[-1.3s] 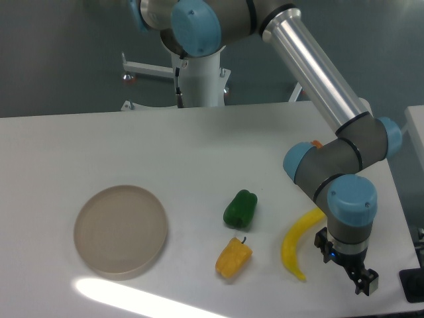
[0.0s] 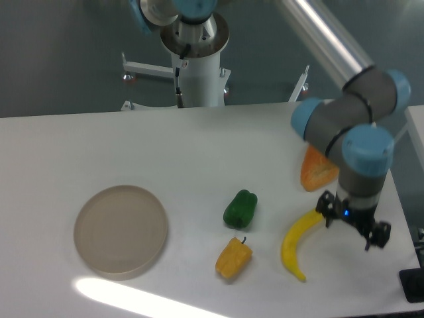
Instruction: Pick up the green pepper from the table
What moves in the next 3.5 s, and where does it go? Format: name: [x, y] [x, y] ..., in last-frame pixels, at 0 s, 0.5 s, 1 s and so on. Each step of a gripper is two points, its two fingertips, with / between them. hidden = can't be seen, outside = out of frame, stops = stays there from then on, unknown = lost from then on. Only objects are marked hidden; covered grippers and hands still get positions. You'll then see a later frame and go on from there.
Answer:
green bell pepper: [240, 209] [240, 209] [240, 209] [240, 209] [240, 209] [240, 209] [246, 210] [280, 201]
gripper: [369, 252]/[332, 229] [342, 212]/[304, 200] [289, 213]/[255, 200] [264, 214]/[232, 200] [260, 211]/[228, 196] [257, 211]/[233, 200] [252, 209]/[242, 205] [290, 198]/[279, 193]

